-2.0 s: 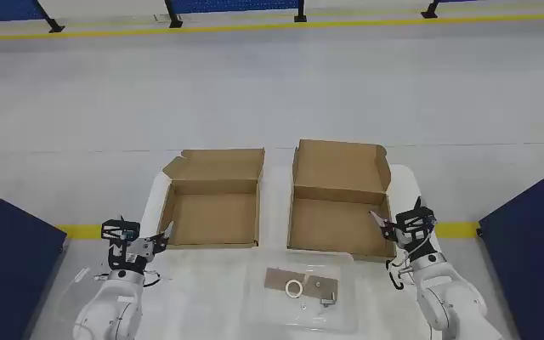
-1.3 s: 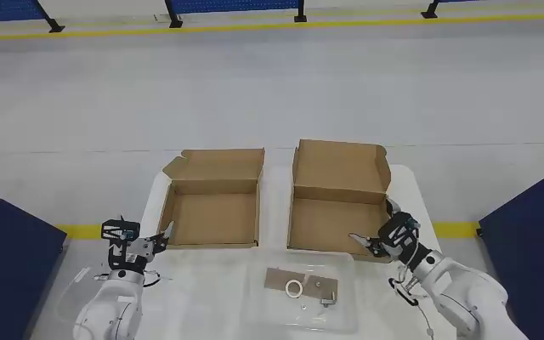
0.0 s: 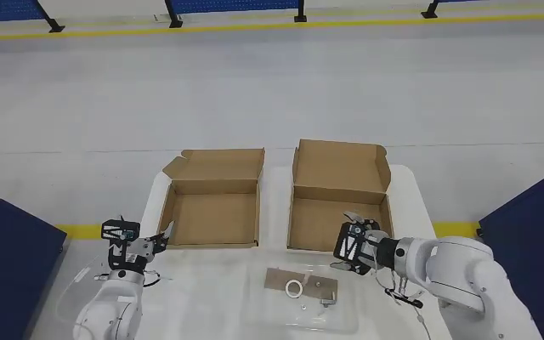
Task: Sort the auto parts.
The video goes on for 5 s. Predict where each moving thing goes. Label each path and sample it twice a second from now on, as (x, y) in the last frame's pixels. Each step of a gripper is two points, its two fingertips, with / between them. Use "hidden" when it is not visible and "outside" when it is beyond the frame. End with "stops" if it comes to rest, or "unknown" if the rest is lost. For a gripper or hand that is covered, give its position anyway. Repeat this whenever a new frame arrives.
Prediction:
robot's right gripper: (331, 269)/(349, 212) (327, 282)/(335, 224) (324, 291)/(328, 233) (324, 301)/(324, 243) (329, 306)/(327, 248) (326, 313)/(321, 257) (325, 315)/(319, 260) (321, 303)/(318, 273) (319, 296)/(318, 279) (318, 292)/(318, 279) (318, 285)/(318, 284)

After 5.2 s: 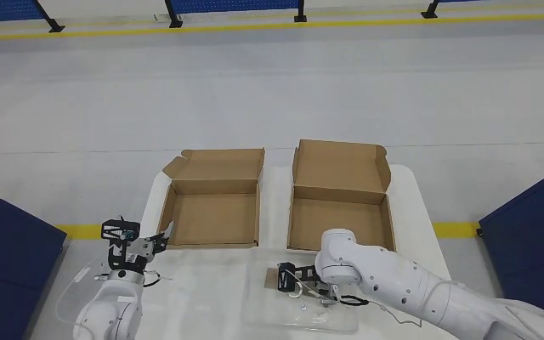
small silver nut: hidden hidden hidden hidden (299, 288) (299, 289) (300, 291) (301, 288) (335, 267) (379, 242) (379, 236)
robot's right gripper: (317, 284)/(317, 283) (317, 284)/(317, 283) (309, 285)/(309, 283) (312, 286)/(312, 285) (300, 287)/(300, 286) (303, 289)/(303, 288) (303, 295)/(302, 294) (306, 291)/(305, 290) (341, 271)/(339, 270) (384, 243)/(381, 243) (394, 234)/(391, 234)

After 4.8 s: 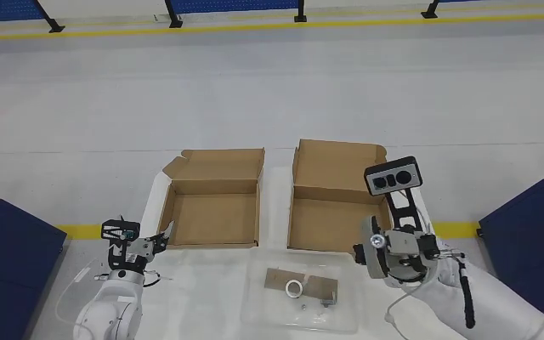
small silver nut: (377, 241) (382, 229) (343, 246) (392, 241) (391, 239) (379, 238) (367, 237) (341, 230) (326, 222) (332, 219) (356, 209)
robot's right gripper: (384, 242)/(381, 242) (388, 230)/(385, 231) (350, 246)/(348, 246) (406, 239)/(402, 240) (380, 256)/(377, 256) (401, 249)/(398, 250) (393, 241)/(390, 242) (347, 244)/(346, 244) (330, 222)/(329, 222) (335, 220)/(335, 220) (355, 208)/(356, 209)

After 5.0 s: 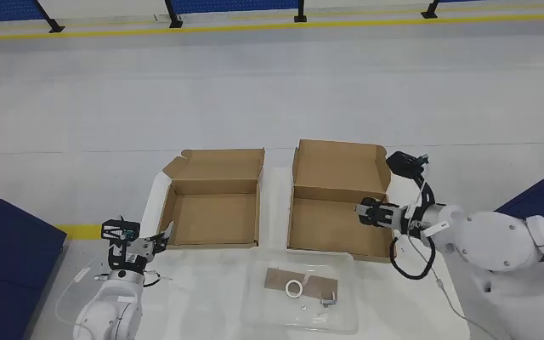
robot's right gripper: (355, 208)/(356, 209) (347, 212)/(348, 212) (355, 210)/(356, 210) (358, 202)/(359, 202) (358, 206)/(359, 206) (352, 214)/(353, 214) (347, 216)/(348, 216) (345, 216)/(346, 217) (328, 209)/(364, 214) (325, 207)/(366, 211) (321, 213)/(361, 198)

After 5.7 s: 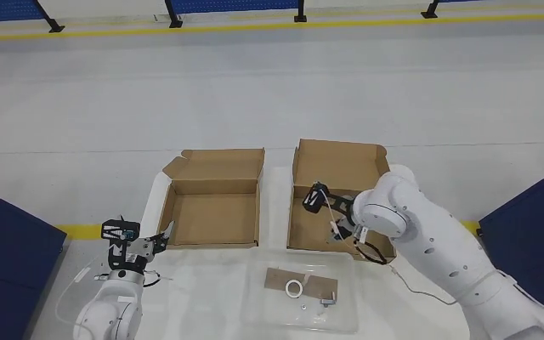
robot's right gripper: (326, 243)/(350, 201) (319, 265)/(334, 216) (322, 294)/(324, 240) (317, 313)/(316, 256) (318, 322)/(318, 267) (322, 320)/(326, 266) (325, 325)/(328, 270) (329, 329)/(327, 274) (326, 329)/(323, 275) (325, 320)/(324, 285) (327, 313)/(326, 299)

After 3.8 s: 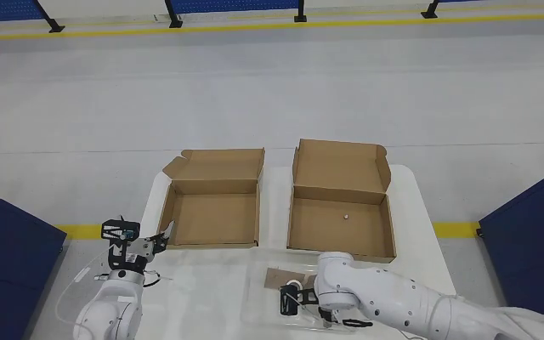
robot's right gripper: (327, 330)/(324, 276) (325, 327)/(323, 277) (326, 313)/(325, 296) (327, 314)/(326, 299) (326, 315)/(324, 292) (327, 315)/(325, 294) (322, 306)/(322, 299) (313, 301)/(313, 294) (314, 299)/(314, 292) (310, 302)/(310, 295) (316, 305)/(315, 298)

